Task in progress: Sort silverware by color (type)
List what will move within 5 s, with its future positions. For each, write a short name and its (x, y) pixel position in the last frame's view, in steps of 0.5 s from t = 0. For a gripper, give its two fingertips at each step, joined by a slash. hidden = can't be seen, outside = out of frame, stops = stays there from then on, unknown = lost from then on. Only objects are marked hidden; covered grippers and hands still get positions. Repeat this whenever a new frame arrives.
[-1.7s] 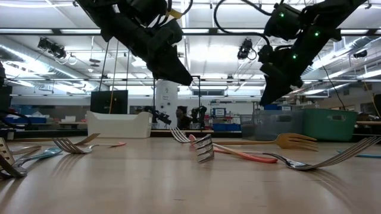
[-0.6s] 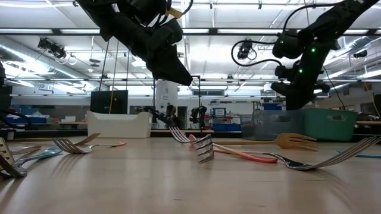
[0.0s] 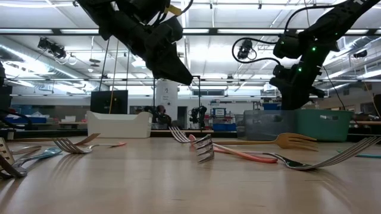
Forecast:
wooden fork: (264, 142) (264, 142) (264, 142) (264, 142) (264, 142) (264, 142) (264, 142) (265, 142) (238, 125) (192, 115) (164, 104)
robot's left gripper: (190, 83)/(191, 80) (191, 86)/(192, 83) (197, 93)/(198, 90) (217, 102)/(219, 99) (237, 118)/(237, 119) (234, 135)/(234, 137) (232, 141)/(231, 143) (227, 151)/(226, 152) (213, 125)/(213, 125) (177, 113)/(177, 113) (151, 101)/(151, 101)
robot's right gripper: (282, 113)/(287, 114) (278, 102)/(282, 101) (254, 85)/(258, 86) (255, 85)/(259, 87) (268, 87)/(270, 89) (271, 86)/(273, 88) (270, 85)/(273, 87) (269, 85)/(272, 87) (271, 85)/(274, 86) (268, 85)/(271, 86) (265, 84)/(268, 85)

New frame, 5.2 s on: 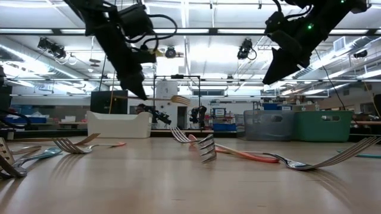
wooden fork: (154, 99) (140, 103) (127, 106) (124, 108) (123, 109) (123, 113) (120, 124) stops
robot's left gripper: (144, 98)/(144, 99) (128, 102)/(128, 103) (118, 105)/(119, 106) (111, 108)/(111, 109) (115, 109)/(115, 109) (116, 109)/(116, 110) (118, 107)/(119, 111) (115, 114)/(114, 118) (96, 121)/(93, 123) (79, 124)/(74, 124) (74, 125)/(67, 124)
robot's right gripper: (264, 83)/(267, 84) (262, 81)/(265, 82) (262, 81)/(264, 82) (262, 81)/(265, 82) (262, 81)/(264, 82) (260, 79)/(263, 81) (260, 79)/(263, 81) (259, 78)/(261, 80) (254, 74)/(257, 76) (252, 72)/(254, 73) (248, 68)/(250, 69)

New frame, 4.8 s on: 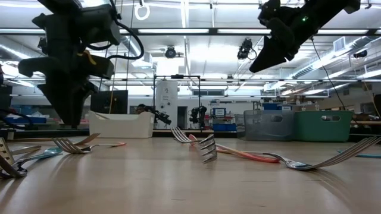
metal fork with wooden handle: (55, 140) (55, 140) (55, 140) (55, 140) (55, 140) (57, 140) (58, 140) (65, 133) (81, 117) (93, 107) (104, 97)
robot's left gripper: (76, 124)/(69, 124) (80, 117)/(75, 115) (68, 121)/(61, 121) (51, 136)/(42, 136) (57, 139)/(48, 140) (57, 140)/(56, 140) (68, 143)/(62, 144) (66, 138)/(65, 138) (97, 109)/(97, 109) (110, 96)/(110, 96) (111, 99)/(111, 99)
robot's right gripper: (250, 70)/(252, 71) (248, 69)/(250, 70) (247, 69)/(249, 71) (247, 70)/(248, 71) (245, 73)/(246, 74) (244, 75)/(246, 76) (244, 75)/(246, 77) (244, 75)/(246, 76) (244, 75)/(246, 76) (244, 75)/(246, 76) (242, 72)/(244, 74)

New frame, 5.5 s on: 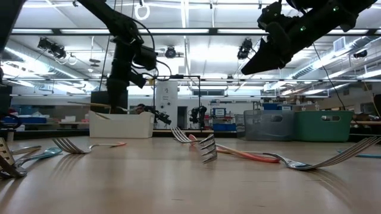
metal fork with wooden handle: (105, 106) (112, 111) (115, 118) (117, 122) stops
robot's left gripper: (113, 108)/(113, 108) (119, 114)/(119, 114) (126, 118)/(126, 118) (125, 112)/(124, 113) (138, 92)/(137, 93) (146, 88)/(144, 89) (147, 82)/(144, 82) (140, 76)/(133, 75) (134, 81)/(122, 79) (133, 102)/(120, 102) (116, 120)/(97, 120)
robot's right gripper: (242, 72)/(244, 73) (242, 72)/(244, 74) (244, 76)/(246, 78) (244, 77)/(245, 78) (244, 77)/(246, 79) (248, 79)/(248, 81) stops

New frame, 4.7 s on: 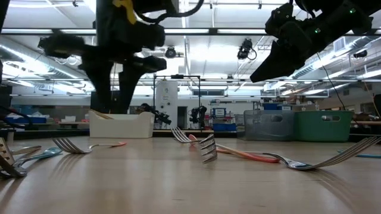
metal fork with red handle: (89, 146) (89, 146) (89, 146) (106, 140) (123, 134) (152, 122) (192, 106) (212, 87) (226, 55) (233, 27) (236, 15)
robot's left gripper: (124, 110)/(108, 110) (124, 121)/(104, 122) (114, 142)/(95, 142) (105, 151)/(95, 151) (102, 148)/(102, 148) (150, 123)/(150, 123) (191, 109)/(191, 109) (215, 86)/(215, 86) (231, 50)/(231, 50) (233, 26)/(233, 26) (236, 12)/(237, 12)
robot's right gripper: (251, 79)/(251, 81) (249, 77)/(250, 79) (249, 76)/(250, 78) (249, 76)/(250, 78) (249, 76)/(250, 78) (249, 76)/(250, 78) (250, 77)/(252, 78) (251, 70)/(254, 71) (247, 57)/(251, 57) (245, 39)/(249, 39) (238, 31)/(243, 31)

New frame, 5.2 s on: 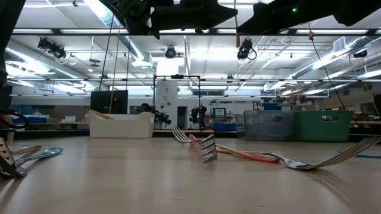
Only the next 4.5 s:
metal fork with red handle: (236, 12) (238, 9) (240, 12) (243, 18) (245, 27) (248, 41) (251, 55) (257, 69) (276, 86) (290, 93)
robot's left gripper: (236, 12)/(237, 12) (237, 9)/(237, 8) (238, 3)/(239, 3) (238, 12)/(239, 11) (237, 43)/(240, 40) (223, 73)/(224, 71) (211, 50)/(211, 48) (193, 71)/(193, 70) (175, 92)/(175, 92) (172, 94)/(172, 94)
robot's right gripper: (237, 30)/(242, 30) (234, 21)/(239, 20) (233, 20)/(236, 20) (236, 26)/(237, 26) (244, 37)/(244, 37) (245, 45)/(245, 45) (249, 62)/(249, 62) (263, 80)/(263, 80) (283, 93)/(284, 93) (301, 99)/(301, 98)

